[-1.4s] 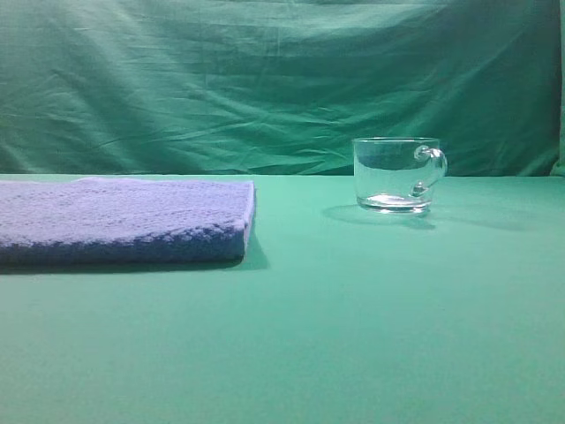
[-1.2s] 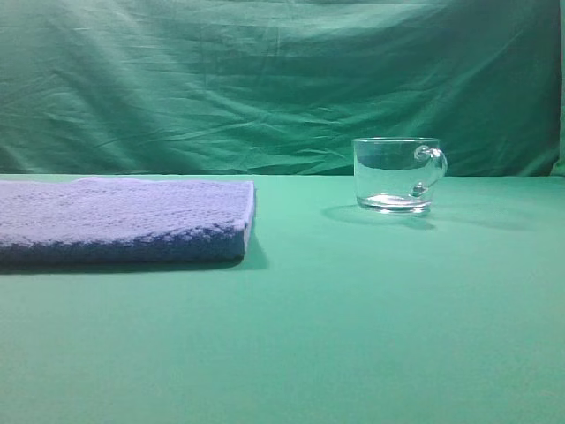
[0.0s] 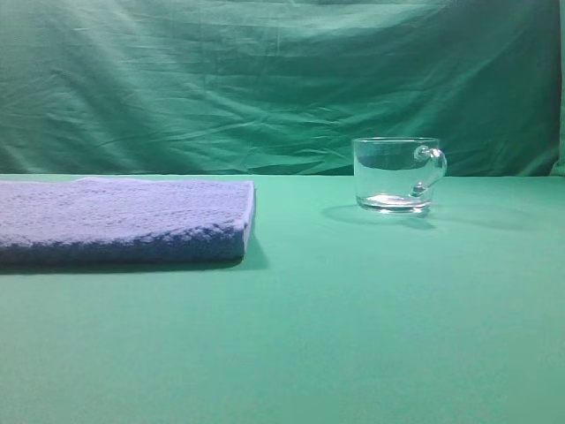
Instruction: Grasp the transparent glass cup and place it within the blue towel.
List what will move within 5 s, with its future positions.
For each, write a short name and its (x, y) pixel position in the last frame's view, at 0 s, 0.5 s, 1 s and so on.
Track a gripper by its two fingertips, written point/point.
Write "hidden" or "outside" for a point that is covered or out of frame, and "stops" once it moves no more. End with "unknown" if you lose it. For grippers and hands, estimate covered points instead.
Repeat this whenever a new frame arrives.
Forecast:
transparent glass cup: (398, 174) (398, 174) (398, 174) (398, 174) (398, 174) (398, 174) (398, 174) (388, 173) (372, 153) (265, 30) (129, 101)
black robot gripper: outside outside outside outside outside (507, 41)/(549, 47) (429, 120)/(490, 132) (404, 171)/(444, 169) (409, 153)/(427, 147) (297, 30)/(314, 28) (163, 113)/(182, 113)

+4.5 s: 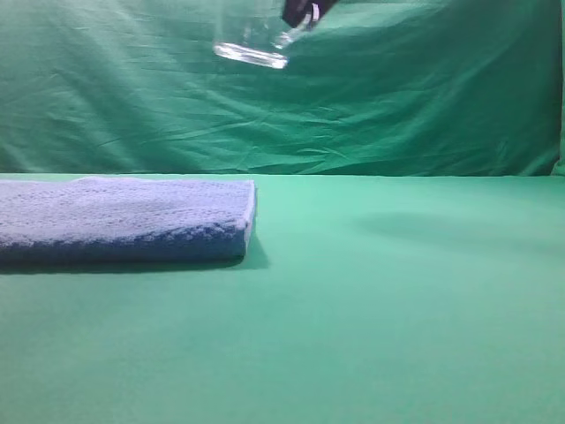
transparent glass cup: (260, 25) (124, 105) (101, 169) stops
black robot gripper: (292, 25)/(309, 23) (158, 116)/(177, 117) (132, 159)/(159, 158) outside outside outside outside outside outside outside outside

